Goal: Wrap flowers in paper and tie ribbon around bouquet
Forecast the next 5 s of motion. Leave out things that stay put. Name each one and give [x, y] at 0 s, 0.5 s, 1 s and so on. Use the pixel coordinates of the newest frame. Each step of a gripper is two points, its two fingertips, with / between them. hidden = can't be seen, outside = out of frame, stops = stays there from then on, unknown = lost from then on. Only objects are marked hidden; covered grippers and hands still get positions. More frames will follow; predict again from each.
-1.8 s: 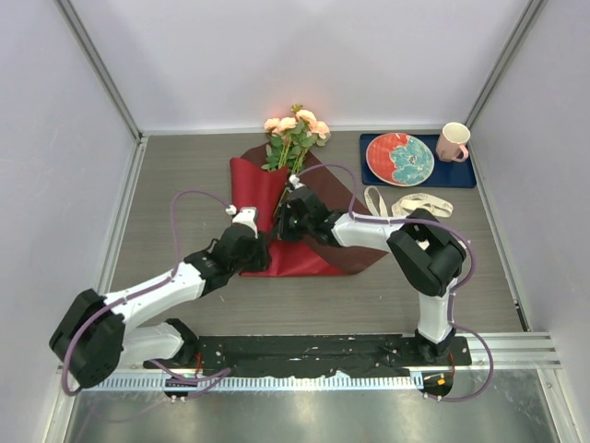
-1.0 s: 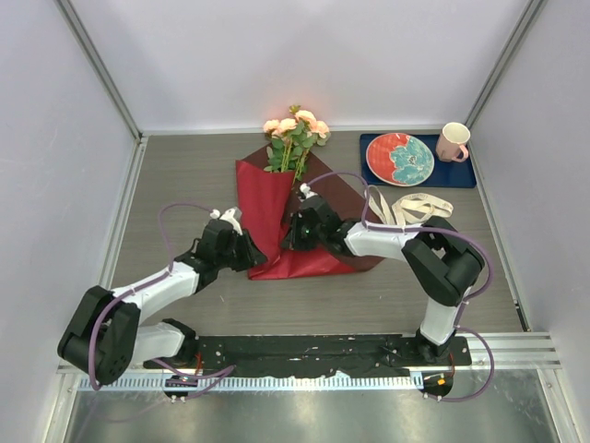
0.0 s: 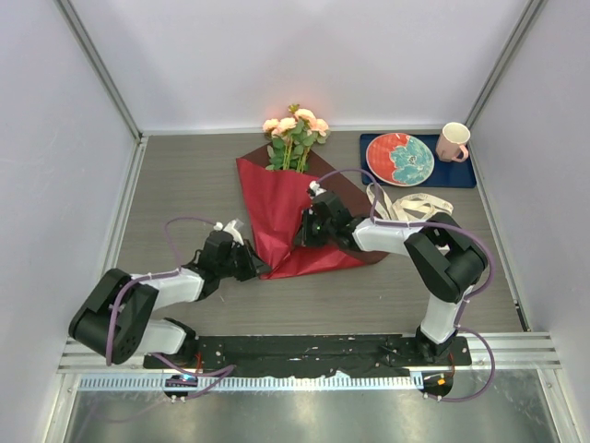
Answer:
robot's left gripper: [269, 268]/[270, 268] [275, 267]/[275, 267] [272, 270]/[273, 270] [271, 243]/[275, 241] [264, 258]/[268, 256] [260, 246]/[261, 245] [253, 230]/[253, 230] [246, 196]/[246, 196] [234, 166]/[234, 166] [270, 206]/[274, 204] [286, 250]/[289, 249]
robot's right gripper: [295, 242]/[295, 242] [284, 245]/[298, 241] [286, 261]/[287, 261] [278, 265]/[281, 264] [273, 266]/[279, 265] [277, 267]/[277, 267] [277, 267]/[277, 267] [276, 265]/[276, 265] [277, 263]/[277, 263] [280, 257]/[284, 257] [294, 262]/[296, 262]

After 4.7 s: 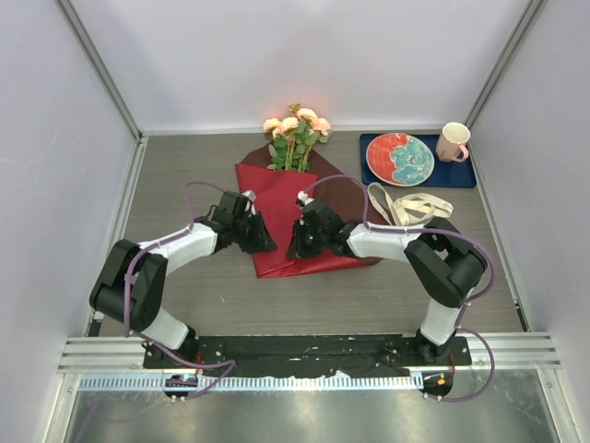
red wrapping paper: [309, 214] [309, 214] [309, 214] [309, 214] [309, 214] [309, 215] [309, 219] [309, 220] [308, 219] [299, 215] [291, 211]
cream ribbon: [415, 212] [415, 212] [415, 212] [415, 213] [417, 215] [442, 216] [448, 215] stops
robot's left gripper: [272, 248]/[276, 247] [293, 256]/[296, 255] [293, 258]/[293, 258] [289, 256]/[289, 256] [289, 256]/[289, 256] [289, 258]/[290, 257] [294, 266]/[296, 265] stops
robot's right gripper: [287, 257]/[288, 256] [313, 255]/[327, 256] [376, 250]/[393, 264] [391, 242]/[403, 252] [370, 214]/[377, 218] [419, 218]/[430, 227] [372, 253]/[388, 268] [348, 268]/[365, 278] [358, 265]/[362, 267] [333, 246]/[333, 246] [290, 239]/[290, 239]

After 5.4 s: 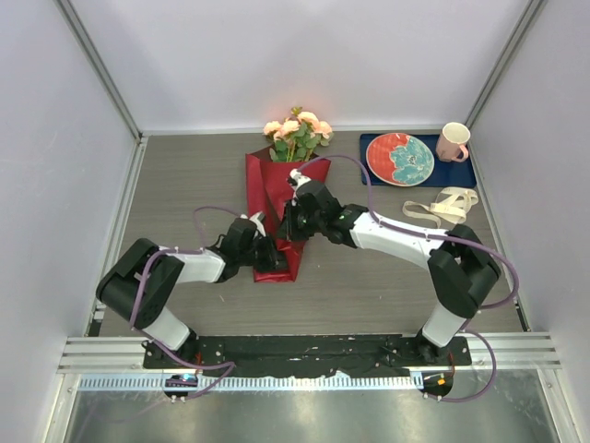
robot's left gripper: [289, 265]/[291, 264] [270, 253]/[278, 249] [239, 220]/[261, 202] [259, 204]/[259, 204] [263, 209]/[263, 209] [260, 211]/[263, 209] [264, 217]/[271, 214] [277, 247]/[278, 246] [287, 238]/[291, 237] [286, 241]/[294, 238] [296, 255]/[297, 255]
robot's right gripper: [277, 237]/[277, 237] [275, 236]/[275, 236] [272, 243]/[272, 243] [267, 245]/[283, 242] [289, 247]/[296, 245] [289, 255]/[293, 255] [291, 254]/[294, 254] [297, 266]/[301, 265] [304, 274]/[308, 273] [298, 268]/[302, 268] [302, 264]/[306, 265]

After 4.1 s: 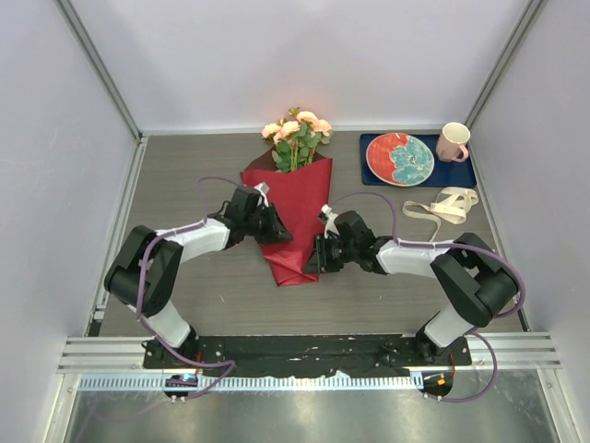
robot's left gripper: [288, 238]/[291, 237] [287, 238]/[295, 235] [295, 260]/[295, 260] [296, 258]/[296, 258] [297, 258]/[297, 258] [298, 258]/[298, 258] [298, 259]/[299, 259] [282, 232]/[299, 224] [245, 237]/[266, 223] [259, 215]/[273, 205] [269, 209]/[269, 209]
robot's right gripper: [303, 272]/[307, 271] [300, 270]/[304, 270] [305, 259]/[309, 260] [317, 232]/[317, 232] [321, 204]/[321, 204] [329, 180]/[329, 180] [337, 161]/[337, 161] [343, 167]/[353, 172] [314, 236]/[329, 238] [325, 233]/[339, 236] [321, 219]/[337, 224]

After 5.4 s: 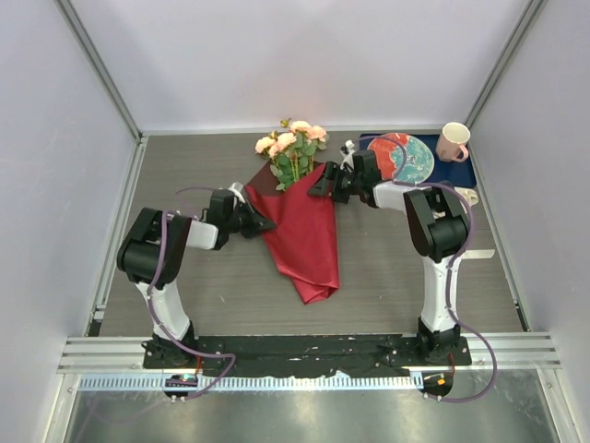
peach rose bunch: [293, 165] [266, 169] [238, 166] [234, 150] stops
red wrapping paper: [300, 225] [293, 221] [284, 208] [285, 186] stops
cream ribbon: [448, 215] [448, 215] [448, 215] [448, 215] [448, 215] [447, 216] [446, 217] [381, 212] [280, 236] [278, 247] [281, 246]
robot's left gripper: [275, 225]/[275, 225] [265, 237]/[265, 237] [260, 216]/[260, 216] [265, 196]/[270, 187] [263, 226]/[276, 213] [247, 234]/[264, 225] [234, 233]/[253, 224] [178, 226]/[195, 215] [185, 237]/[208, 220] [214, 258]/[238, 237] [228, 247]/[251, 241]
robot's right gripper: [308, 194]/[321, 198] [281, 196]/[286, 196] [304, 157]/[323, 164] [389, 153]/[414, 167] [412, 197]/[431, 207] [418, 214]/[424, 221] [409, 217]/[409, 217] [254, 189]/[254, 189] [240, 237]/[245, 235] [344, 212]/[372, 222] [371, 221]/[396, 230]

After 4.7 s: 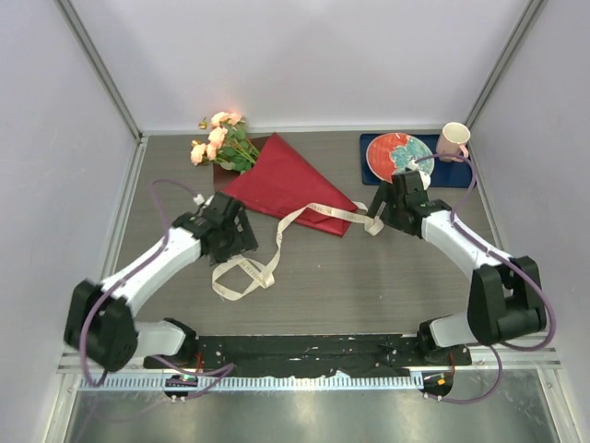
cream ribbon: [281, 246] [281, 246] [282, 246] [288, 252] [307, 252] [318, 249] [315, 252] [310, 255] [304, 249] [300, 245] [300, 245]
robot's left gripper: [226, 259]/[253, 247] [226, 250]/[250, 244] [236, 250]/[248, 246] [219, 250]/[219, 250] [105, 239]/[107, 235] [209, 280]/[237, 263] [220, 265]/[220, 265] [189, 263]/[189, 263] [183, 258]/[183, 258] [173, 248]/[192, 224] [257, 227]/[268, 203]
robot's right gripper: [371, 214]/[397, 225] [369, 222]/[395, 231] [366, 223]/[386, 230] [391, 228]/[391, 228] [473, 211]/[481, 219] [410, 218]/[438, 233] [407, 228]/[433, 245] [410, 238]/[434, 255] [432, 230]/[435, 233] [409, 199]/[431, 215] [346, 177]/[369, 185]

